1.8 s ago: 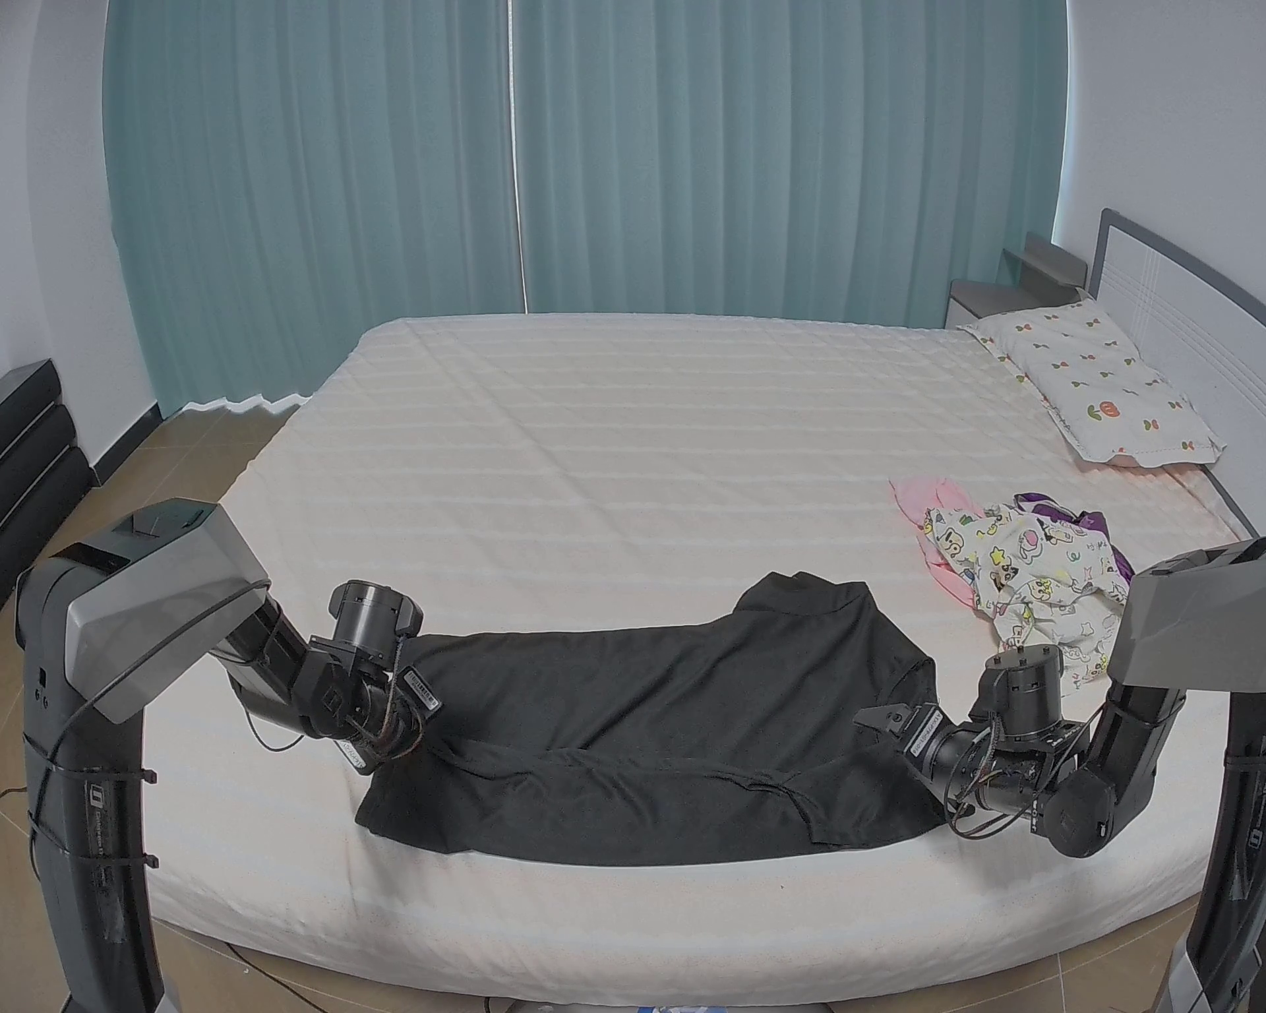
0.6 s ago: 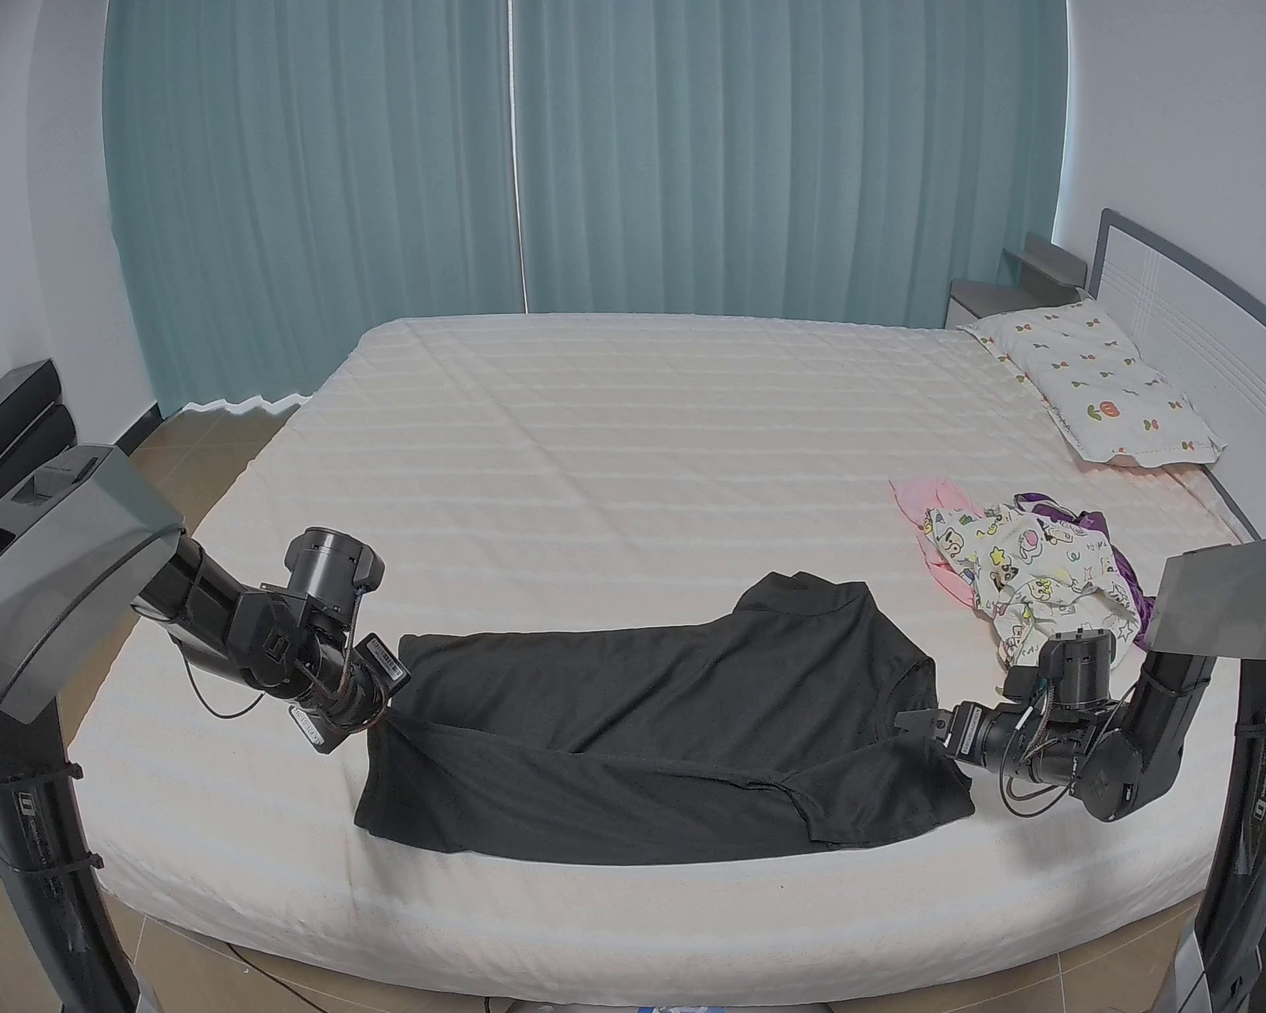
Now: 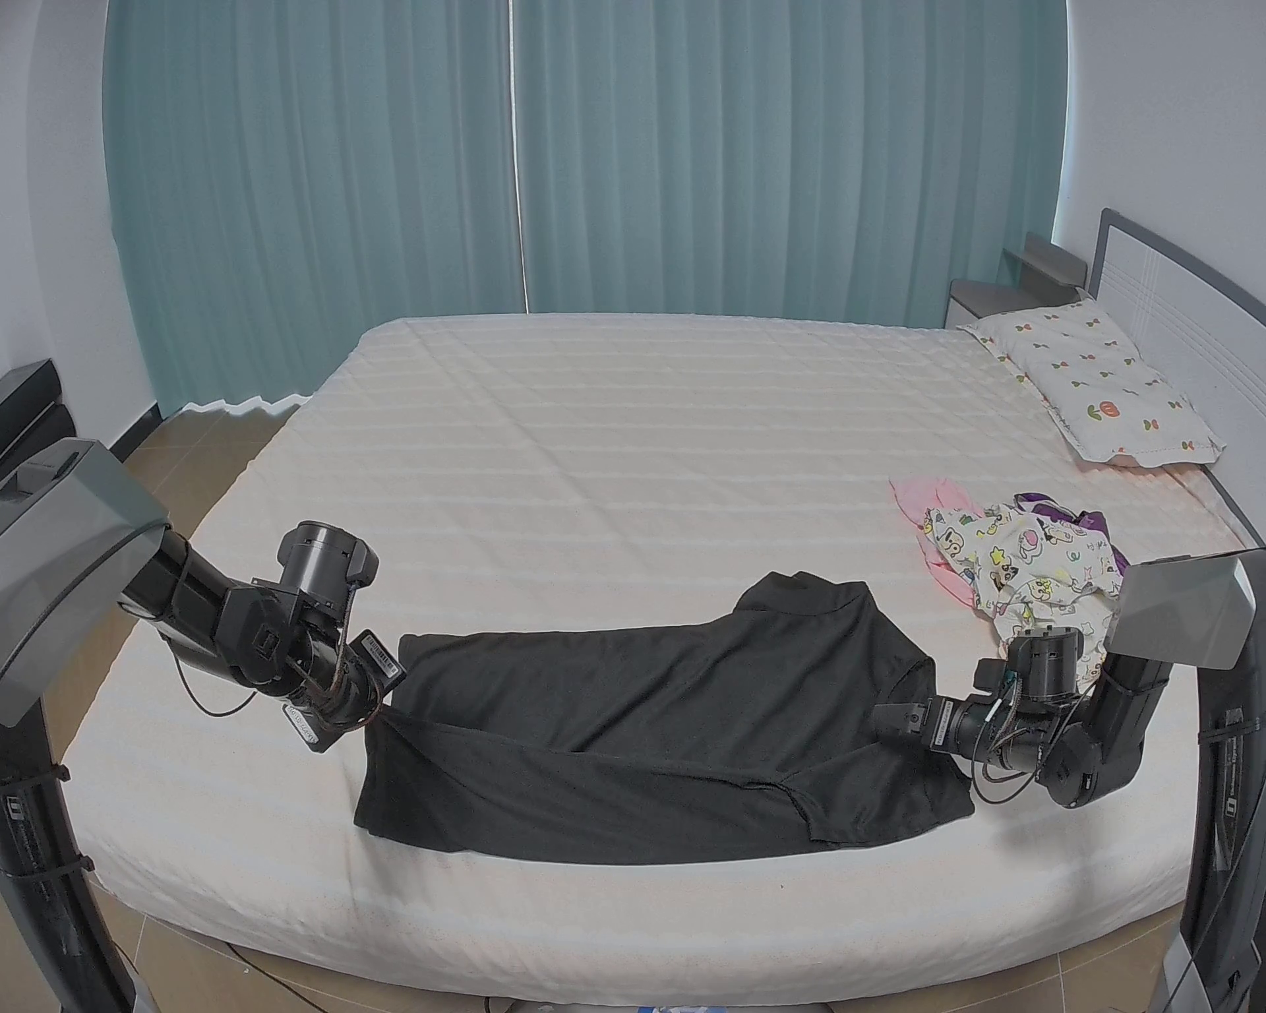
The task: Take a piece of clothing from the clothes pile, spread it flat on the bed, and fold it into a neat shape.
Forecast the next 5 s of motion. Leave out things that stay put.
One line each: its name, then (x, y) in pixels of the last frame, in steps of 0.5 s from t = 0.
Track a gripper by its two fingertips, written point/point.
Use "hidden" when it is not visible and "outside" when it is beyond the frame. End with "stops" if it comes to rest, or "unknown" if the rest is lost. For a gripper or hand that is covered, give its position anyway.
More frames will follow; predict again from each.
robot's left gripper: (375, 709)/(379, 705) (376, 710)/(379, 706) (365, 711)/(369, 708) (343, 751)/(347, 748) (327, 795)/(331, 792) (335, 806)/(339, 802) (352, 762)/(355, 759) (371, 750)/(374, 747) (377, 753)/(381, 750) (386, 746)/(389, 743) (362, 767)/(427, 715)
robot's right gripper: (877, 706)/(934, 717) (901, 721)/(914, 724) (934, 708)/(937, 709) (979, 721)/(982, 722) (999, 730)/(1002, 731) (1001, 721)/(1003, 722) (973, 702)/(976, 703) (951, 707)/(954, 708) (939, 710)/(941, 711) (950, 704)/(953, 705) (930, 697)/(967, 716)

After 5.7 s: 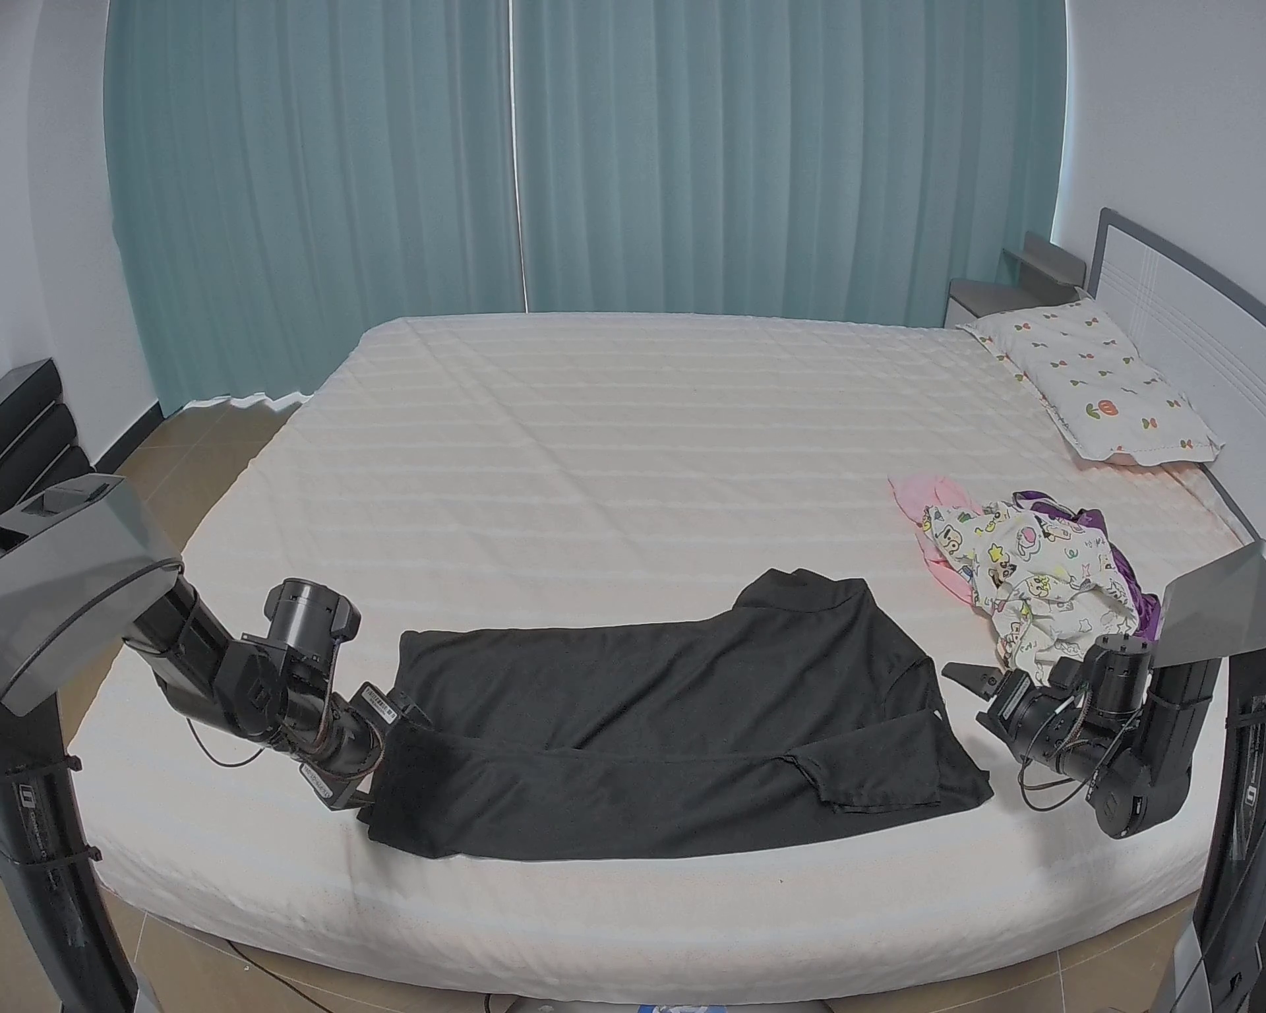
robot's left gripper: (373, 798)/(429, 729) (372, 807)/(424, 733) (371, 798)/(424, 724) (390, 695)/(444, 627) (407, 645)/(467, 602) (415, 651)/(472, 609) (444, 638)/(447, 635) (440, 640)/(444, 636) stops
robot's right gripper: (949, 666)/(981, 713) (944, 677)/(977, 723) (944, 677)/(977, 723) (938, 680)/(973, 725) (921, 687)/(958, 730) (913, 691)/(951, 733) (905, 657)/(944, 696) (886, 585)/(940, 617) (866, 573)/(924, 595) (857, 575)/(913, 597) (883, 588)/(886, 590)

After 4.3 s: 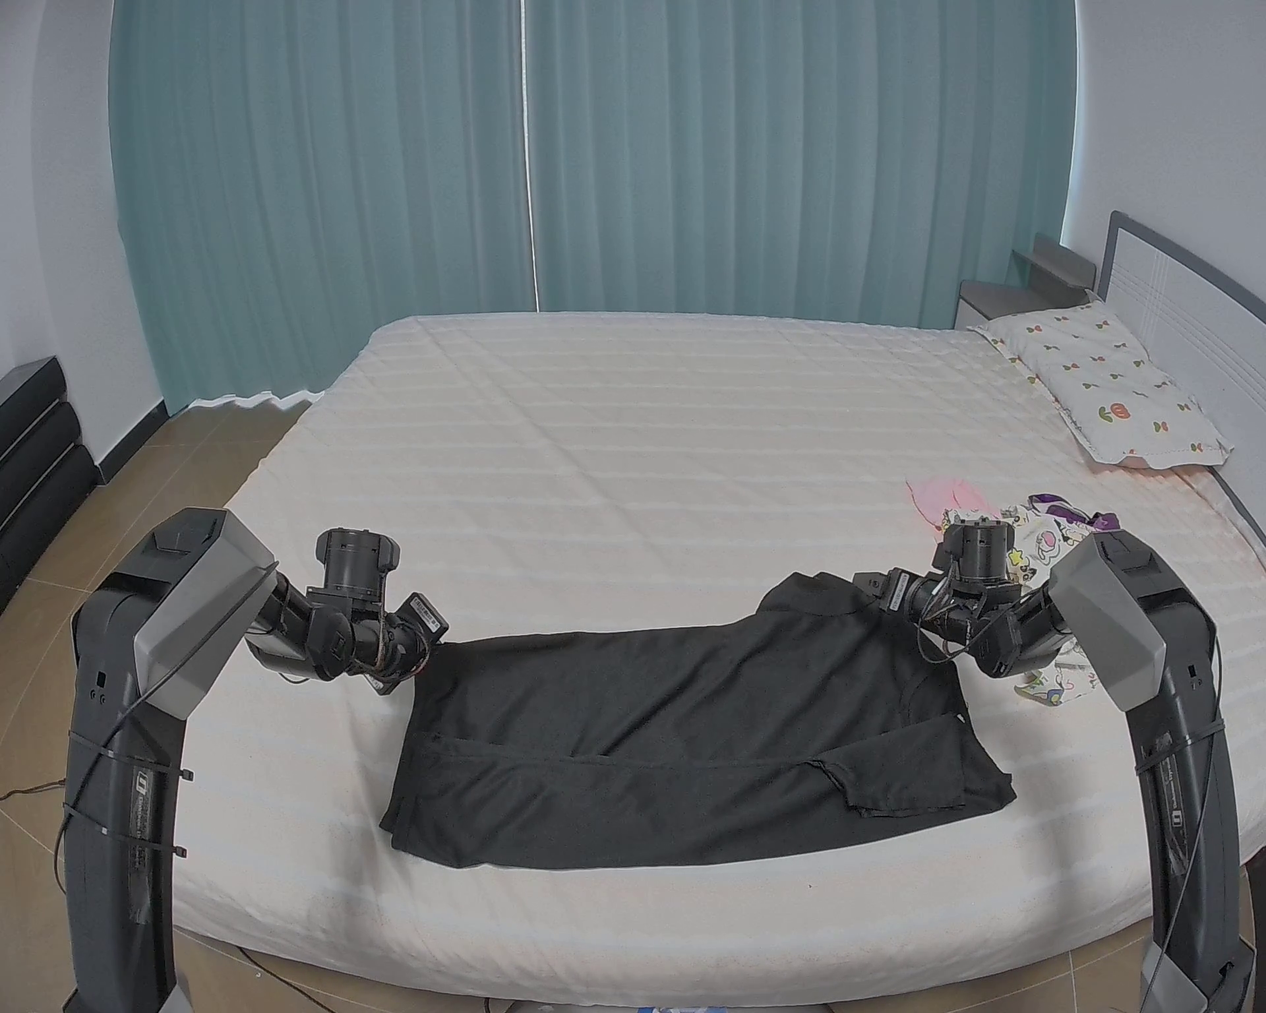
robot's left gripper: (437, 647)/(440, 644) (437, 647)/(440, 644) (435, 637)/(438, 634) (421, 612)/(424, 608) (400, 602)/(403, 598) (398, 600)/(400, 596) (391, 598)/(394, 594) (389, 603)/(391, 599) (385, 617)/(388, 614) (382, 664)/(386, 661) (380, 722)/(383, 719)
robot's right gripper: (859, 574)/(916, 595) (864, 584)/(901, 598) (889, 580)/(892, 582) (900, 576)/(903, 577) (905, 570)/(908, 572) (905, 564)/(908, 565) (912, 565)/(915, 566) (914, 573)/(917, 575) (924, 580)/(927, 581) (932, 627)/(934, 628) (942, 689)/(945, 689)

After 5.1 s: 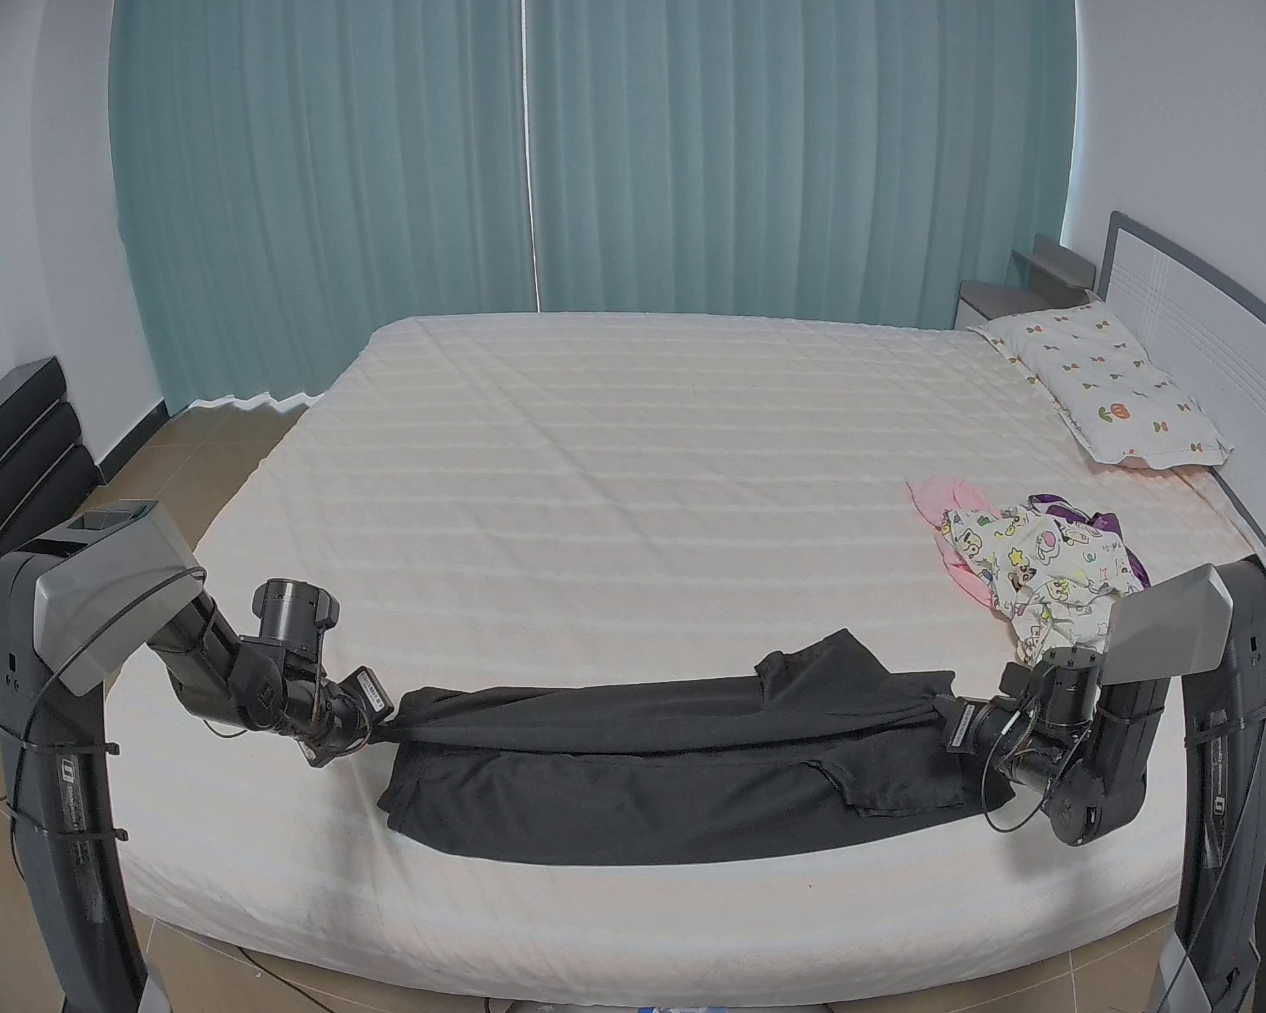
robot's left gripper: (379, 731)/(383, 728) (356, 762)/(418, 716) (368, 741)/(413, 668) (380, 730)/(419, 653) (382, 735)/(422, 658) (382, 737)/(422, 660) (382, 737)/(422, 660) (381, 737)/(422, 661) (378, 749)/(426, 677) (367, 773)/(425, 709) (376, 764)/(437, 706)
robot's right gripper: (942, 701)/(945, 702) (917, 707)/(973, 720) (899, 659)/(955, 681) (857, 639)/(913, 664) (845, 658)/(901, 680) (888, 678)/(891, 679) (915, 689)/(918, 690) (920, 704)/(951, 717) (920, 692)/(974, 738) (923, 712)/(976, 766) (925, 708)/(978, 762)

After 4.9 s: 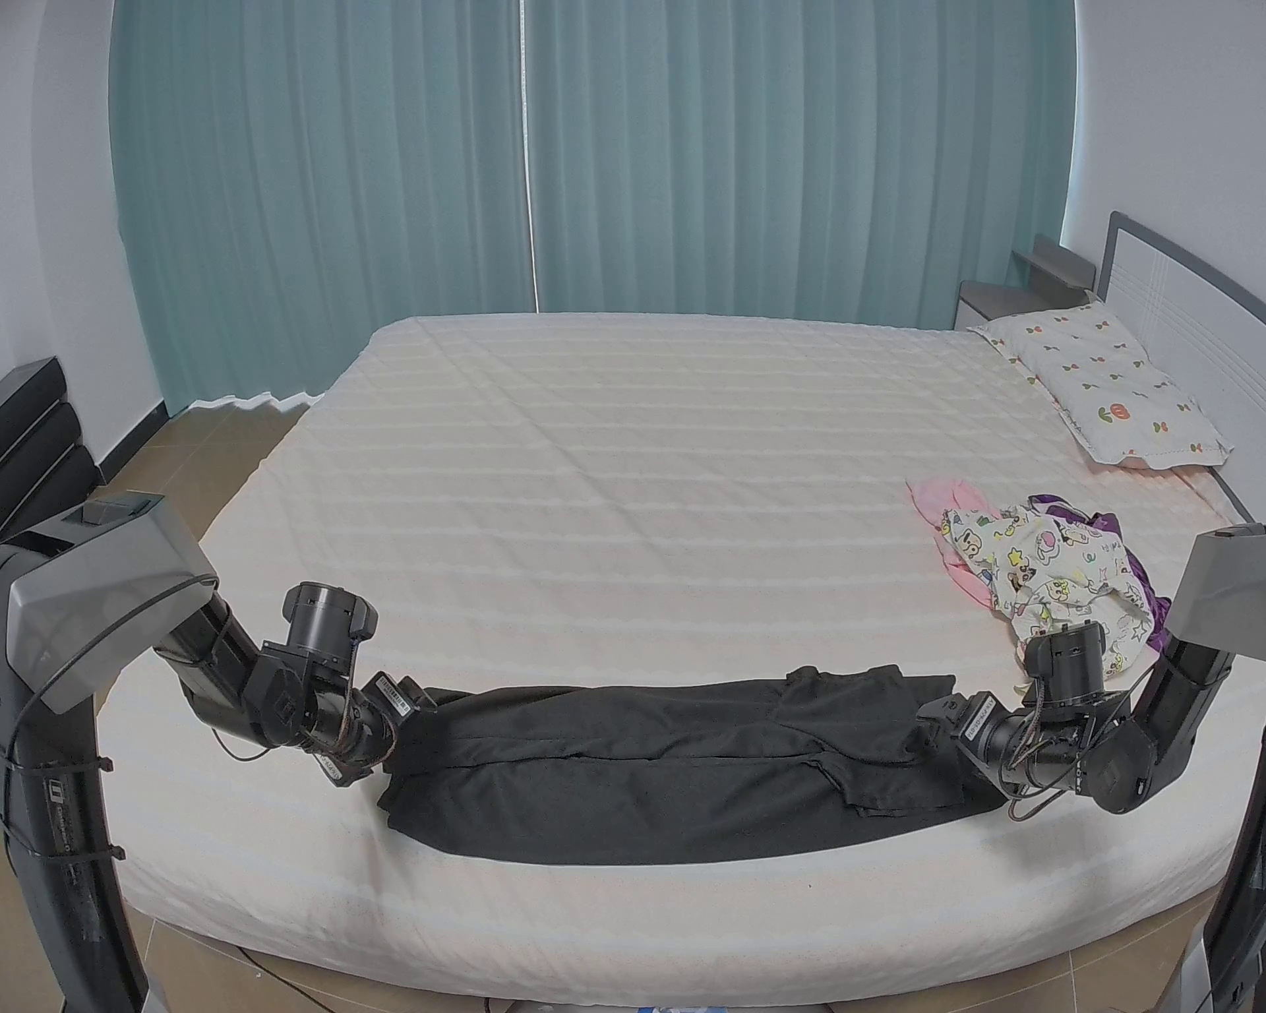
black T-shirt: (694, 768) (694, 768) (694, 768) (694, 768) (694, 766) (692, 737) (690, 742) (692, 760) (694, 765) stops
robot's left gripper: (374, 767)/(435, 707) (404, 743)/(408, 740) (402, 733)/(405, 730) (401, 728)/(404, 725) (398, 717)/(402, 714) (395, 609)/(398, 605) (397, 631)/(400, 627) (398, 723)/(402, 720) (388, 764)/(401, 756) (346, 766)/(413, 718) (363, 688)/(421, 629)
robot's right gripper: (925, 708)/(978, 762) (920, 722)/(975, 774) (893, 723)/(947, 780) (880, 712)/(930, 764) (922, 715)/(924, 718) (928, 596)/(930, 600) (935, 629)/(937, 632) (945, 699)/(948, 702) (943, 728)/(947, 731) (932, 689)/(987, 738) (937, 673)/(981, 734)

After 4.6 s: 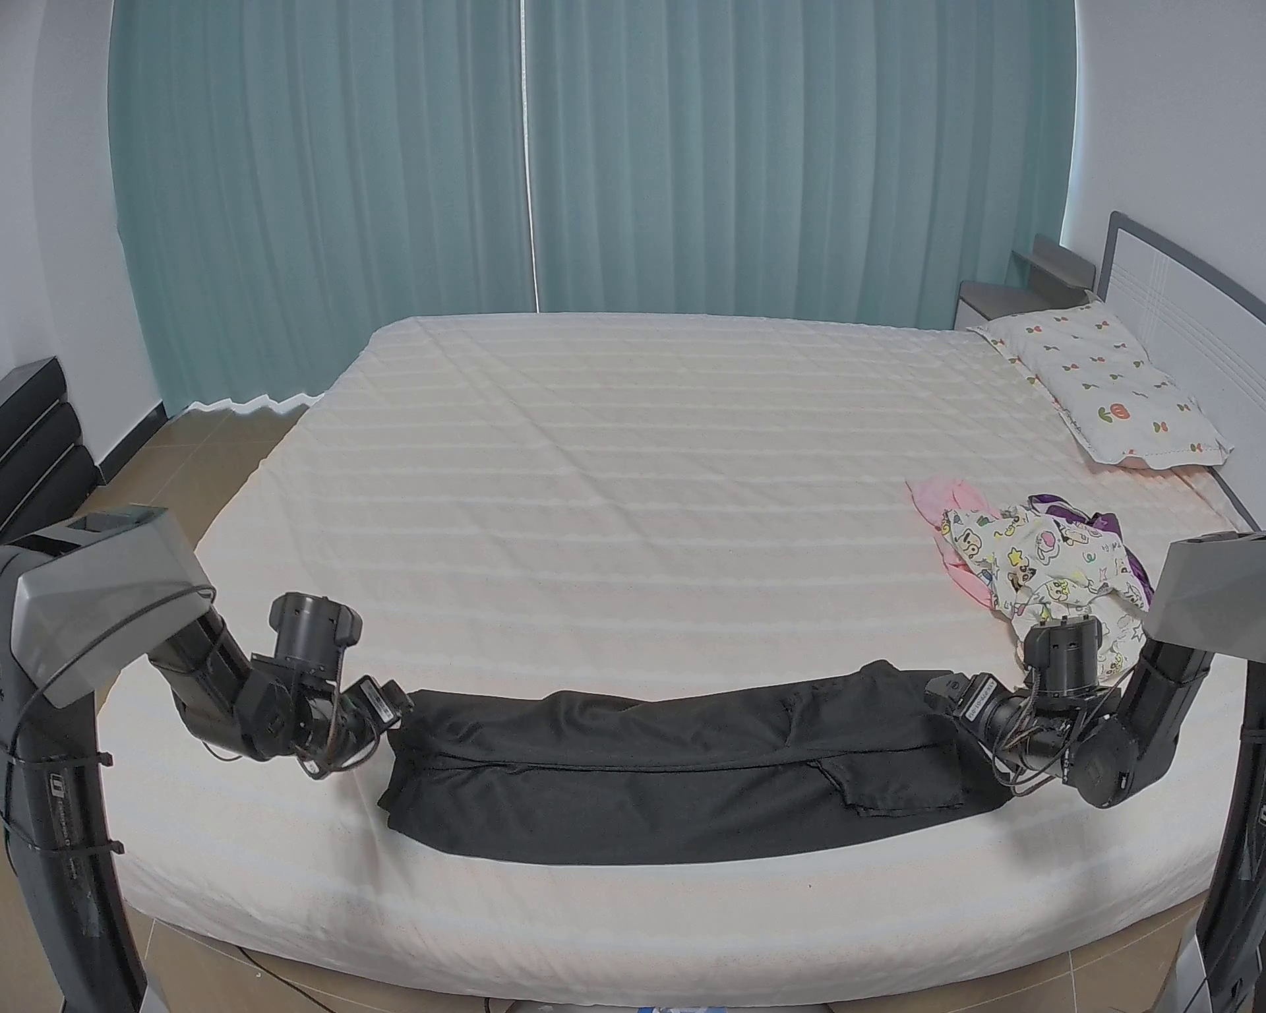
robot's left gripper: (339, 745)/(404, 693) (373, 681)/(431, 624) (405, 700)/(467, 654) (414, 682)/(417, 679) (399, 678)/(402, 674) (379, 702)/(425, 640) (376, 687)/(415, 617) stops
robot's right gripper: (938, 679)/(991, 730) (935, 676)/(976, 738) (934, 691)/(973, 751) (933, 695)/(972, 755) (935, 696)/(974, 756) (937, 682)/(976, 743) (912, 658)/(965, 702) (879, 678)/(930, 702) (918, 713)/(922, 714) (908, 702)/(958, 727) (883, 653)/(939, 688)

